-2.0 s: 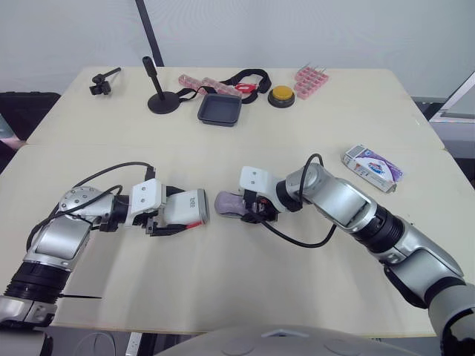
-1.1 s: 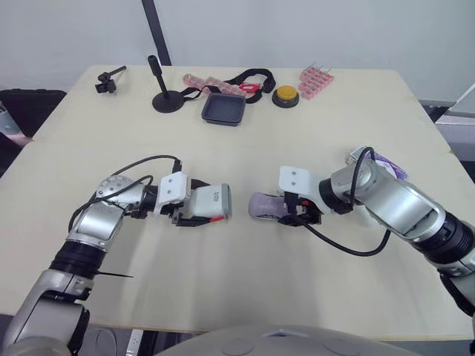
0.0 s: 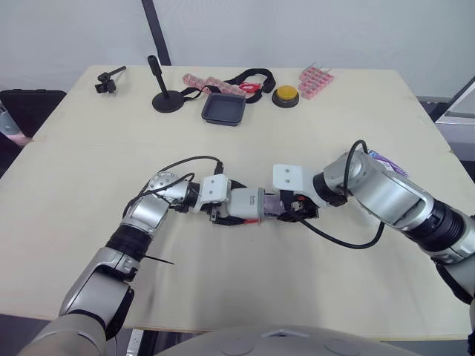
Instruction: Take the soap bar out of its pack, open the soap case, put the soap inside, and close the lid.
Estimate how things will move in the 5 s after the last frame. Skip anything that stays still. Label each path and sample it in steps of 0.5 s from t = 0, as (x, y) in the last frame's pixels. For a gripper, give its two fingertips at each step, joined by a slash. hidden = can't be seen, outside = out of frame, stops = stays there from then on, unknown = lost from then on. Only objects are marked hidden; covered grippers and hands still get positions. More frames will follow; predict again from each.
purple soap bar: (262, 205) (255, 202) (252, 202) (253, 200) (256, 201) (248, 201) (244, 201) (245, 200) (246, 199) (247, 198) (248, 196)
right gripper: (275, 193)/(276, 218) (264, 179)/(266, 214) (298, 182)/(298, 208) (282, 191)/(281, 203) (277, 199)/(278, 204) (309, 182)/(306, 200) (302, 185)/(291, 198) (285, 190)/(273, 198) (269, 195)/(257, 199) (253, 199)/(241, 199) (251, 198)/(242, 198)

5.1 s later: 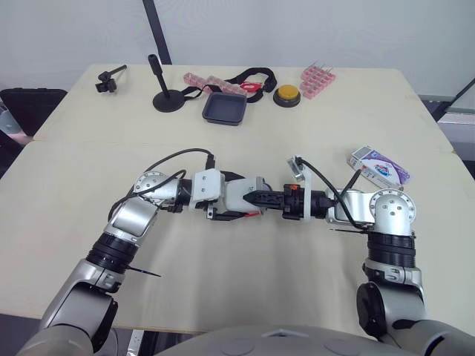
white soap case with red tab: (243, 196) (260, 195) (277, 193) (294, 192) (289, 196) (287, 196) stops
left gripper: (246, 179)/(246, 214) (254, 177)/(255, 212) (261, 174)/(264, 210) (269, 172)/(272, 208) (282, 175)/(287, 212) (283, 179)/(287, 212) (282, 182)/(286, 209) stops
right gripper: (251, 198)/(243, 197) (264, 194)/(258, 200) (277, 190)/(274, 203) (289, 185)/(289, 205) (287, 186)/(289, 206) stops

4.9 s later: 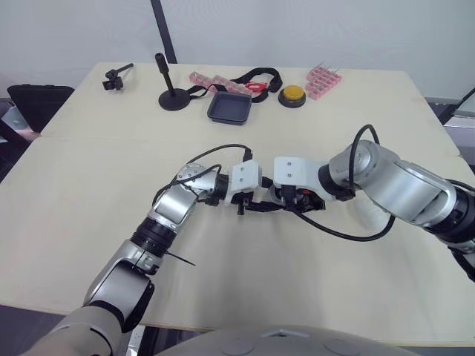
purple soap bar: hidden (284, 194) (256, 190) (259, 201) (262, 205) (267, 201) (277, 200) (288, 200) hidden hidden hidden
white soap case with red tab: (284, 195) (282, 195) (255, 194) (258, 205) (261, 208) (266, 205) (276, 204) (286, 202) (290, 200) (290, 200) (296, 197)
white soap case lid: (370, 213) (370, 213) (370, 213) (370, 213) (370, 213) (362, 193) (329, 181) (305, 183) (297, 189) stops
left gripper: (281, 185)/(284, 207) (278, 184)/(281, 205) (250, 185)/(256, 203) (253, 193)/(259, 215) (256, 196)/(260, 219) (261, 193)/(266, 216) (271, 193)/(276, 215) (281, 191)/(286, 214) (286, 189)/(290, 211) (286, 189)/(290, 211) (291, 187)/(295, 208)
right gripper: (282, 186)/(284, 208) (295, 176)/(298, 204) (326, 172)/(324, 207) (359, 184)/(350, 209) (366, 197)/(358, 215) (356, 180)/(349, 198) (323, 168)/(318, 191) (301, 169)/(298, 196) (293, 175)/(292, 202) stops

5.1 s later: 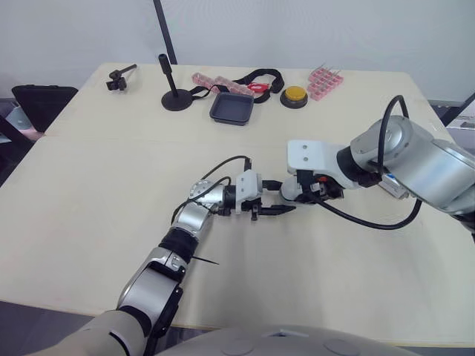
right gripper: (295, 176)/(294, 200) (295, 175)/(294, 199) (296, 176)/(295, 198) (294, 175)/(292, 197) (292, 175)/(291, 197) (291, 174)/(290, 197) (291, 172)/(290, 205) (300, 167)/(298, 202) (317, 152)/(313, 182) (304, 152)/(302, 156) (298, 174)/(296, 179)

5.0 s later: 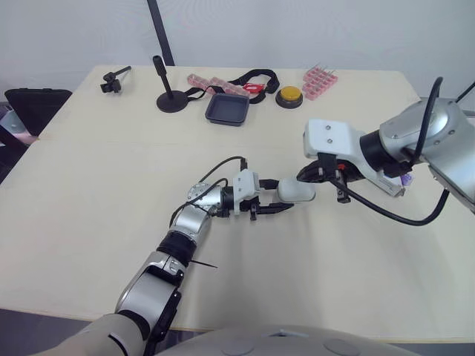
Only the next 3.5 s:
white soap case with red tab: (294, 196) (293, 196) (292, 195) (291, 195) (270, 191) (253, 191) (259, 203) (262, 209)
white soap case lid: (296, 189) (295, 189) (294, 189) (293, 189) (271, 177) (252, 170) (258, 180) (261, 185)
left gripper: (289, 185)/(294, 205) (289, 185)/(293, 205) (287, 185)/(292, 204) (286, 185)/(291, 204) (265, 180)/(272, 196) (248, 179)/(256, 190) (256, 189)/(265, 195) (234, 189)/(244, 209)
right gripper: (298, 174)/(296, 179) (298, 180)/(295, 185) (293, 175)/(291, 180) (288, 170)/(287, 175) (305, 171)/(300, 192) (324, 172)/(312, 207) (323, 168)/(309, 199) (321, 166)/(304, 194)

